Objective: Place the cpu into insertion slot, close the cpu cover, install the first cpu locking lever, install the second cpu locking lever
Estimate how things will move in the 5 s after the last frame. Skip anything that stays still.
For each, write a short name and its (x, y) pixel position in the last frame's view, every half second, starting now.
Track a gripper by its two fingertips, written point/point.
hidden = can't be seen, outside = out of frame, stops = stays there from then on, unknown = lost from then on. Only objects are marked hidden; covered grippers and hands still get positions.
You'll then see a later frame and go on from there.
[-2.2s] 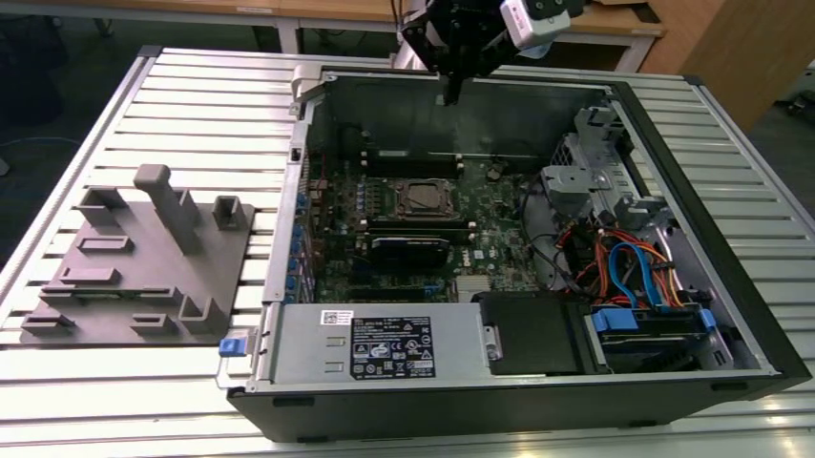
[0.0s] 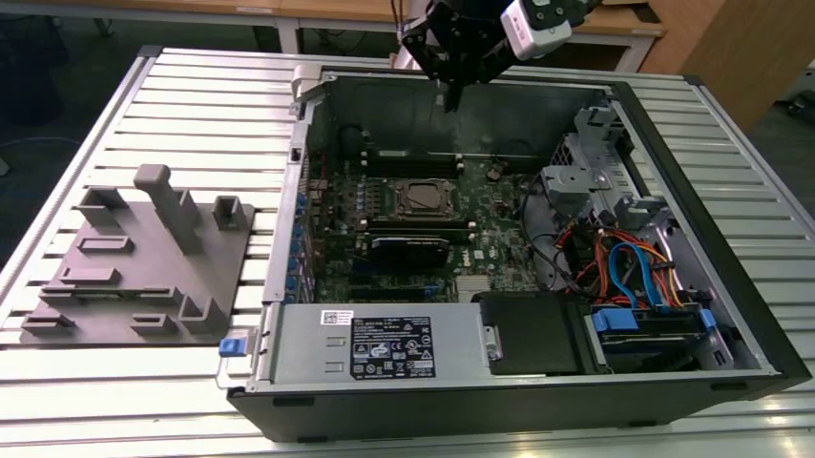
gripper: (447, 120)/(446, 120) (447, 120)/(446, 120) (446, 123)/(446, 123) (445, 129)/(445, 129) (445, 130)/(445, 130) (445, 130)/(445, 130) (445, 133)/(444, 133) (444, 137)/(444, 137) stops

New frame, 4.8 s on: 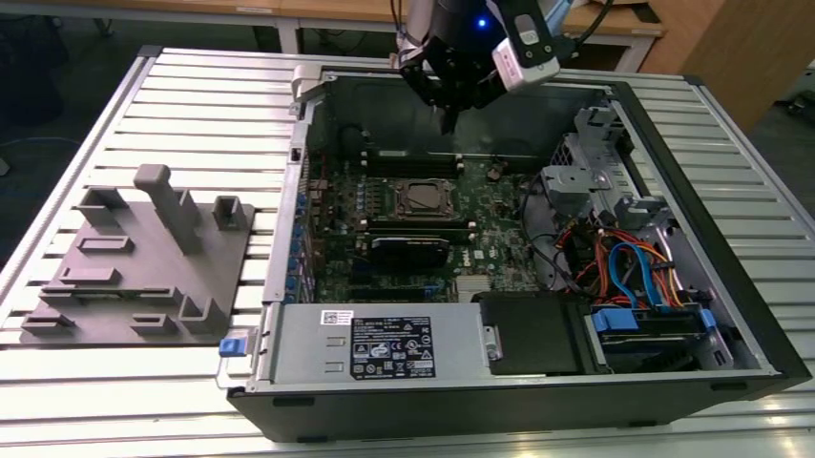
gripper: (444, 142)/(443, 142) (444, 144)/(443, 144) (443, 147)/(443, 147) (443, 152)/(443, 152) (443, 157)/(442, 157) (442, 162)/(442, 162) (442, 167)/(441, 167) (441, 171)/(441, 171) (441, 176)/(440, 176) stops

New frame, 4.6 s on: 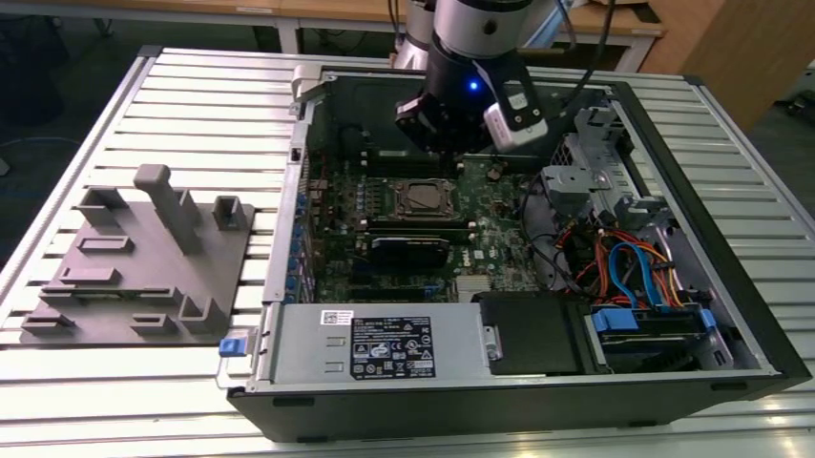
gripper: (440, 182)/(440, 182) (440, 182)/(439, 182) (440, 183)/(439, 182) (440, 183)/(439, 183) (438, 185)/(438, 185) (436, 189)/(435, 189) (435, 191)/(434, 191) (435, 191)/(434, 191) (434, 190)/(434, 190) (433, 194)/(433, 194) (429, 197)/(428, 197)

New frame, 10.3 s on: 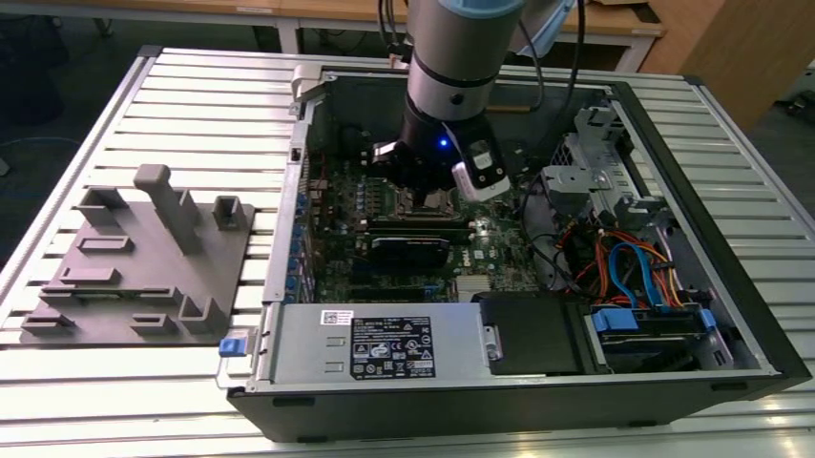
gripper: (416, 211)/(416, 211) (412, 211)/(411, 211) (411, 212)/(410, 212) (411, 212)/(410, 212) (411, 212)/(410, 212) (411, 214)/(410, 214) (408, 216)/(407, 216) (405, 214)/(405, 214) (405, 216)/(404, 216) stops

